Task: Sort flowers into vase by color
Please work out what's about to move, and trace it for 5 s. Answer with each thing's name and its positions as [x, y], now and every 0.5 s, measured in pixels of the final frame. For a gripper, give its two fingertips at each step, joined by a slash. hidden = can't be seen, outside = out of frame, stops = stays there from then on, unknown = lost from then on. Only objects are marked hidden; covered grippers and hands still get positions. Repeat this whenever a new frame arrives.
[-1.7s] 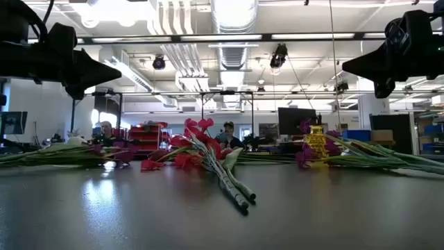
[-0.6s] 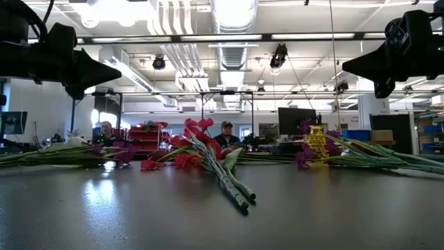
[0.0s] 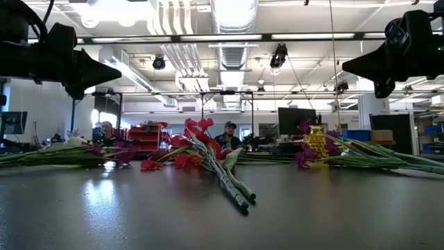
red flower bunch: [221, 153] [221, 153] [221, 153] [221, 153] [221, 153] [221, 153] [221, 153] [221, 153] [220, 149] [222, 120] [242, 80]
right gripper: [342, 67]/[343, 65] [346, 46]/[347, 42] [350, 24]/[352, 20] [320, 51]/[321, 48] [282, 91]/[282, 88] [250, 128]/[249, 125] [246, 149]/[244, 146] [247, 157]/[245, 154] [246, 150]/[245, 148] [243, 116]/[243, 114] [257, 81]/[257, 79]

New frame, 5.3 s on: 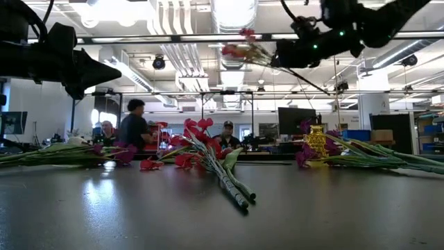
red flower bunch: [261, 58] [279, 60] [277, 72] [278, 73] [287, 70] [306, 69] [324, 71] [321, 84] [325, 93] [328, 95] [330, 95]
right gripper: [271, 65]/[272, 63] [285, 71]/[285, 69] [283, 86]/[282, 84] [283, 89]/[283, 87] [293, 84]/[294, 83] [306, 82]/[308, 81] [316, 84]/[319, 83] [310, 97]/[315, 97] [309, 94]/[317, 101] [316, 69]/[318, 96] [320, 62]/[319, 99]

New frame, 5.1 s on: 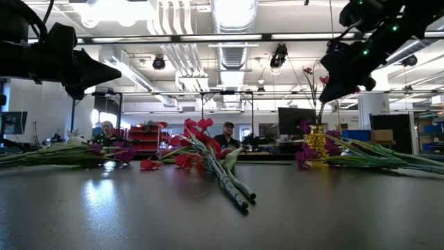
white tulip: [49, 149] [49, 149] [49, 149] [49, 149] [49, 149] [49, 149] [49, 149] [49, 149] [56, 148] [65, 147] [60, 149]
purple flower bunch: [75, 156] [75, 156] [75, 156] [75, 156] [75, 156] [75, 156] [75, 156] [75, 156] [78, 156] [82, 156] [86, 157]
left gripper: [122, 74]/[120, 73] [121, 72]/[119, 69] [120, 69]/[118, 67] [113, 76]/[112, 73] [82, 90]/[84, 88] [19, 105]/[24, 102] [7, 129]/[13, 126] [6, 150]/[17, 146] [11, 158]/[22, 156] [15, 165]/[24, 162] [19, 158]/[26, 156]
right gripper: [321, 62]/[320, 101] [297, 83]/[298, 80] [280, 71]/[283, 68] [275, 79]/[277, 76] [274, 78]/[275, 75] [272, 74]/[273, 72] [271, 72]/[272, 70] stops

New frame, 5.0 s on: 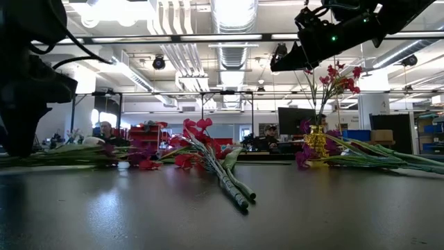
white tulip: [60, 149] [70, 147] [117, 94] [163, 40] [195, 39] [218, 37] [223, 37] [244, 29] [274, 22] [299, 46] [299, 58]
left gripper: [19, 158]/[26, 156] [12, 155]/[19, 153] [80, 108]/[83, 106] [148, 61]/[146, 58] [193, 54]/[191, 51] [218, 50]/[215, 48] [225, 45]/[223, 43] [227, 56]/[225, 52] [224, 65]/[222, 60] [218, 63]/[216, 57] [218, 65]/[216, 58]
right gripper: [270, 69]/[271, 67] [270, 69]/[271, 67] [272, 71]/[273, 68] [274, 72]/[275, 69] [250, 59]/[250, 51] [224, 51]/[220, 40] [217, 35]/[215, 29] [235, 30]/[236, 28] [268, 29]/[270, 27] [297, 49]/[300, 48] [297, 61]/[300, 60]

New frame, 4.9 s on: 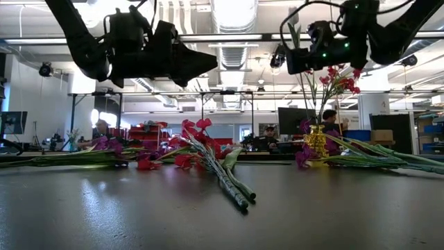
white tulip: [298, 57] [304, 61] [309, 67] [310, 80] [309, 88] [304, 92] [300, 95] [298, 95] stops
left gripper: [218, 65]/[216, 58] [218, 65]/[216, 58] [218, 65]/[216, 58] [218, 65]/[216, 58] [218, 65]/[216, 58] [218, 65]/[216, 58] [218, 65]/[216, 58] [218, 66]/[216, 59] [218, 67]/[216, 60] [217, 72]/[215, 66] [216, 79]/[214, 74]
right gripper: [296, 60]/[299, 60] [302, 64]/[305, 63] [306, 68]/[309, 68] [306, 80]/[310, 79] [303, 86]/[310, 85] [292, 84]/[305, 82] [283, 83]/[302, 79] [287, 84]/[303, 81] [291, 86]/[305, 83] [291, 78]/[304, 83] [290, 64]/[303, 82]

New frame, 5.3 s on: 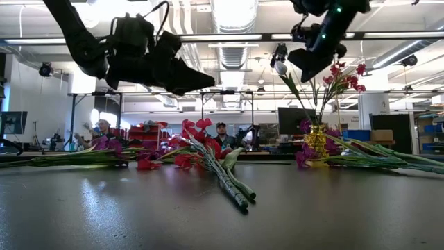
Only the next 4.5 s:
purple flower bunch: [85, 156] [85, 156] [85, 156] [85, 156] [89, 155] [97, 154] [131, 87] [173, 41] [185, 56] [183, 66]
left gripper: [215, 84]/[214, 79] [164, 97]/[164, 93] [98, 116]/[101, 113] [71, 139]/[75, 137] [68, 155]/[72, 154] [65, 165]/[69, 163] [119, 92]/[119, 90] [174, 51]/[172, 49] [185, 69]/[183, 67] [182, 78]/[180, 76]
right gripper: [289, 56]/[302, 82] [300, 64]/[303, 96] [307, 70]/[305, 104] [307, 70]/[305, 104] [306, 69]/[304, 103] [306, 67]/[303, 101] [306, 66]/[303, 101] [305, 64]/[301, 99] [304, 62]/[298, 97] [304, 62]/[298, 97]

